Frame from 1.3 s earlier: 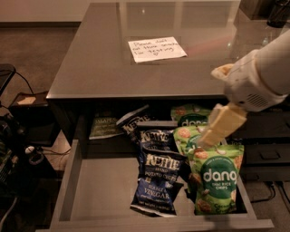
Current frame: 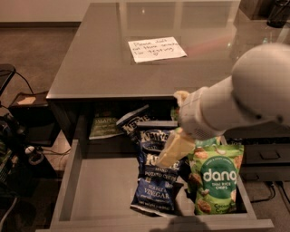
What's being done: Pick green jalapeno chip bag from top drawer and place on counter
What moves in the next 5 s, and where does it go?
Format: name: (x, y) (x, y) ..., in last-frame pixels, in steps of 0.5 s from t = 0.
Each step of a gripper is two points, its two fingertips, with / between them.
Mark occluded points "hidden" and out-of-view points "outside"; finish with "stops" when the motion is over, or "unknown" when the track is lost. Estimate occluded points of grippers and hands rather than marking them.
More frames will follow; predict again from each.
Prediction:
robot gripper: (159, 165)/(175, 94) (135, 169)/(154, 103) (114, 164)/(136, 104) (114, 165)/(137, 105) (111, 163)/(134, 106) (106, 159)/(128, 106) (102, 147)/(118, 109) (101, 134)/(108, 114) (101, 131)/(106, 114) (101, 132)/(104, 112) (99, 134)/(101, 115)

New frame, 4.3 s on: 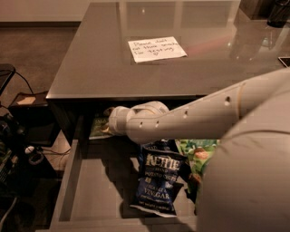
robot gripper: (102, 130)/(105, 112) (100, 134)/(102, 114) (97, 135)/(99, 117) (95, 136)/(97, 118) (93, 137)/(96, 119) (93, 137)/(96, 119) (93, 137)/(96, 119) (94, 137)/(97, 117) (94, 137)/(98, 116) (94, 136)/(99, 115) (92, 134)/(101, 112)

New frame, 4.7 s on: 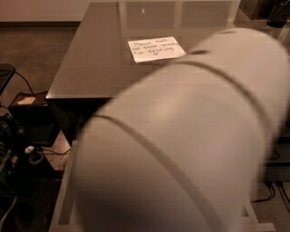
robot gripper: (93, 135)/(100, 114) (92, 133)/(101, 111) (84, 129)/(87, 122) (87, 127)/(89, 123) (92, 126)/(93, 123) (97, 126)/(98, 122) (102, 124)/(102, 121) (104, 125)/(104, 121) (106, 126)/(107, 121) (106, 129)/(113, 118) (104, 135)/(121, 113)

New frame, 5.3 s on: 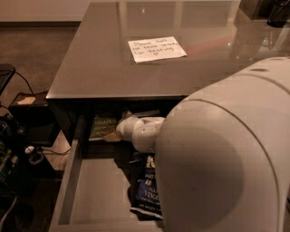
green jalapeno chip bag: (106, 121) (106, 121) (106, 121) (105, 120) (106, 118) (106, 118) (107, 116) (108, 115) (108, 117) (107, 125) (106, 135)
blue Kettle chip bag: (157, 186) (157, 186) (157, 186) (157, 186) (157, 186) (157, 186) (158, 187) (159, 187) (162, 189) stops
blue Kettle chip bag: (155, 154) (155, 154) (155, 154) (156, 154) (156, 154) (156, 154) (158, 154) (159, 155) (161, 157) (163, 160) (164, 160)
blue Kettle chip bag: (145, 133) (144, 133) (144, 133) (143, 133) (143, 133) (143, 133) hidden hidden (153, 130) (152, 129) (148, 129)
robot gripper: (102, 138)/(126, 111) (101, 138)/(123, 113) (100, 138)/(121, 114) (102, 134)/(115, 118) (104, 130)/(111, 121) (105, 127)/(111, 120) (107, 124)/(112, 116) (109, 122)/(115, 115) (111, 126)/(117, 116) (112, 137)/(117, 125) (111, 151)/(116, 137)

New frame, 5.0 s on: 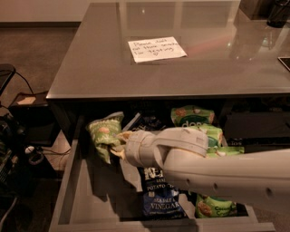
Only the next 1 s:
green jalapeno chip bag: (106, 135) (112, 136) (122, 130)
robot gripper: (111, 151)/(116, 137) (118, 153)/(123, 138) (129, 147)/(134, 132)

